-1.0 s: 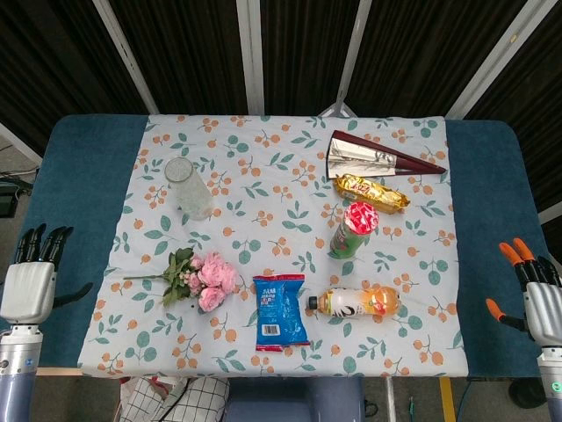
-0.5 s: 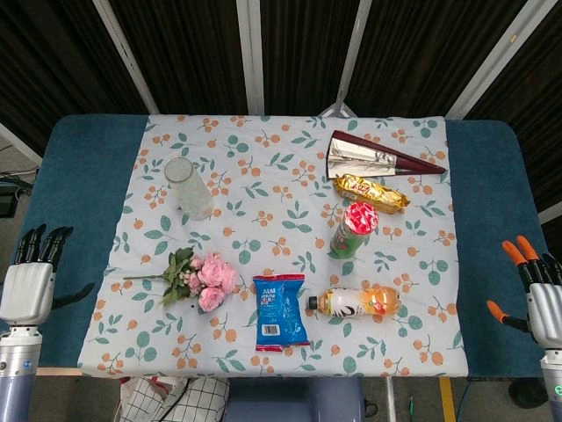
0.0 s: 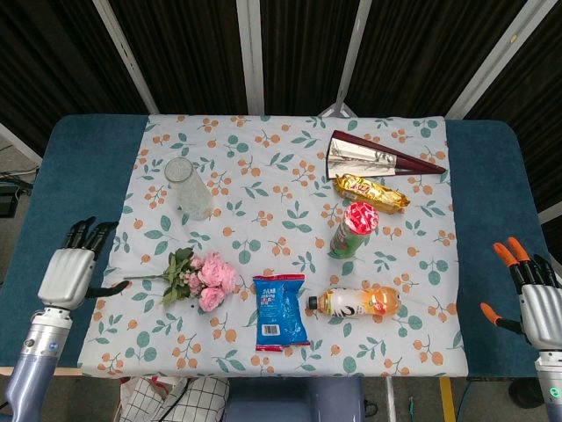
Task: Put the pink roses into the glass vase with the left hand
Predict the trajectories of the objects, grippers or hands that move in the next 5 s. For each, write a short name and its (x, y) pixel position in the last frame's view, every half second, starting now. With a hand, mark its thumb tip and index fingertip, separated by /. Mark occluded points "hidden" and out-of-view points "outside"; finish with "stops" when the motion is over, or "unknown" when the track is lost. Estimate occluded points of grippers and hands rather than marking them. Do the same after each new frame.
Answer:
pink rose bouquet: (197, 279) (197, 279) (199, 277) (211, 271) (225, 219) (213, 146) (212, 107) (206, 112) (188, 118) (186, 144) (167, 171)
left hand: (129, 282)/(118, 223) (177, 292)/(182, 237) (204, 291)/(216, 246) (215, 279)/(225, 240) (221, 230)/(238, 183) (198, 151)/(212, 96) (195, 114)/(206, 60) (189, 119)/(198, 68) (170, 125)/(177, 77) (170, 150)/(178, 97) (135, 190)/(135, 122)
right hand: (482, 304)/(495, 244) (487, 302)/(503, 244) (489, 302)/(506, 243) (492, 300)/(513, 243) (494, 299)/(515, 243) (498, 297)/(522, 242) (509, 294)/(538, 241) stops

